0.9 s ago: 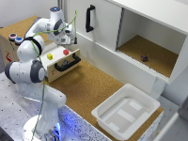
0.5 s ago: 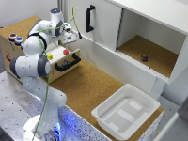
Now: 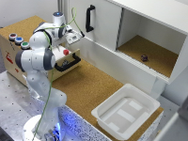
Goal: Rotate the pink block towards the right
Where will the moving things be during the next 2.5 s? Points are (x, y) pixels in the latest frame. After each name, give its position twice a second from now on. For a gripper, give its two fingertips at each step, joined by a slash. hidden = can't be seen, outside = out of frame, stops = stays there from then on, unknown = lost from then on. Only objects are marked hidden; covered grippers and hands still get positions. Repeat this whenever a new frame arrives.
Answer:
gripper: (69, 43)/(60, 48) (70, 46)/(62, 50) (71, 47)/(63, 51) (70, 48)/(66, 50) (69, 46)/(65, 47) (67, 49)/(64, 48)

